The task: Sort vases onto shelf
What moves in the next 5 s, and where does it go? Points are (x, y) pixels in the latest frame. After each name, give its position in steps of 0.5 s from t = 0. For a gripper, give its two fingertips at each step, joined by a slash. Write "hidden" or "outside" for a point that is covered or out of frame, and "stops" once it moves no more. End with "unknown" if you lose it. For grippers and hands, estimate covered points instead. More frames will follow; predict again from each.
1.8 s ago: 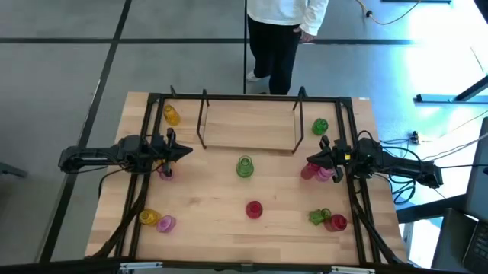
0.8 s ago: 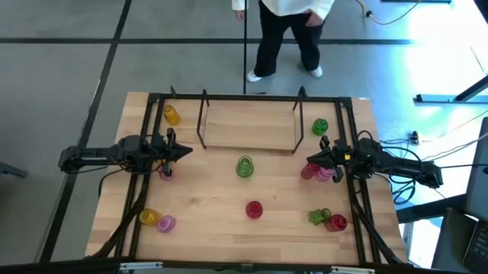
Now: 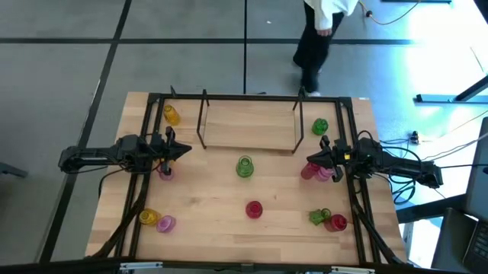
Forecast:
robot's left gripper: (191, 148)/(191, 148) (188, 139)/(188, 139) (188, 137)/(188, 137) (188, 144)/(188, 144) (188, 144)/(188, 144) (187, 141)/(187, 141) stops
robot's right gripper: (307, 160)/(307, 159) (308, 148)/(308, 148) (300, 147)/(300, 147) (300, 145)/(300, 145) (304, 156)/(304, 156) (315, 165)/(317, 163) (308, 169)/(316, 157) (312, 169)/(320, 158) (311, 171)/(318, 161) stops

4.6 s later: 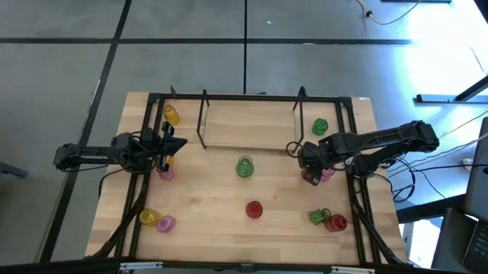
tall red glass vase: (310, 170) (310, 170) (309, 170) (308, 170) (308, 170) (300, 170) (288, 165) (283, 147) (283, 128) (285, 118) (286, 113)
robot's right gripper: (311, 171)/(318, 160) (313, 170)/(317, 164) (312, 168)/(315, 163) (308, 171)/(313, 162) (310, 169)/(313, 164) (304, 168)/(307, 163) (293, 163)/(295, 157) (289, 144)/(291, 138) (286, 124)/(289, 119) (285, 113)/(288, 108) (286, 109)/(289, 105)

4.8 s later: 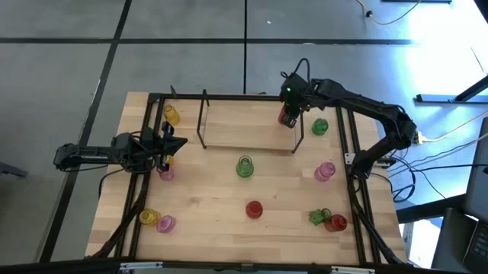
robot's right gripper: (286, 111)/(289, 106) (285, 110)/(288, 104) (284, 110)/(289, 102) (285, 109)/(291, 99) (274, 128)/(278, 116) (264, 163)/(265, 149) (260, 197)/(258, 183) (258, 215)/(254, 202) (258, 221)/(254, 208) (259, 221)/(255, 209) (258, 213)/(257, 208)

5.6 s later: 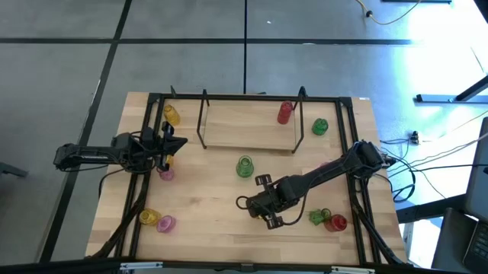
round red glass vase: hidden hidden (276, 155) hidden hidden hidden hidden hidden hidden hidden (282, 129)
robot's right gripper: (262, 204)/(262, 204) (268, 187)/(268, 187) (278, 155)/(278, 155) (282, 130)/(282, 130) (285, 129)/(285, 129) (284, 130)/(284, 130) (283, 127)/(284, 127) (283, 127)/(283, 127) (283, 127)/(285, 124) (279, 129)/(280, 126) (282, 157)/(283, 153)

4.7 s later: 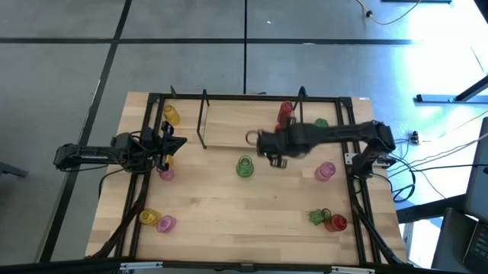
robot's right gripper: (277, 141)/(278, 137) (289, 167)/(290, 162) (312, 187)/(313, 183) (333, 204)/(335, 201) (342, 219)/(345, 217) (343, 225)/(351, 221) (345, 221)/(356, 216) (346, 222)/(353, 218) (344, 221)/(350, 217) (343, 221)/(348, 218) (346, 219)/(346, 219)

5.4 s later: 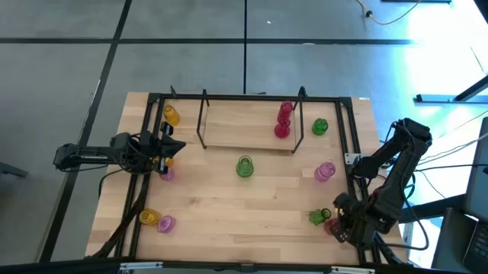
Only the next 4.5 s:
wide red glass vase: (335, 227) (329, 235) (313, 230) (301, 221) (290, 203) (278, 180) (279, 155) (281, 144) (283, 142) (285, 140)
robot's right gripper: (344, 224)/(344, 224) (335, 232)/(335, 232) (319, 226)/(319, 226) (307, 217)/(307, 217) (296, 200)/(296, 200) (284, 180)/(284, 180) (282, 154)/(282, 154) (288, 140)/(288, 140) (288, 139)/(288, 139) (289, 136)/(289, 136)

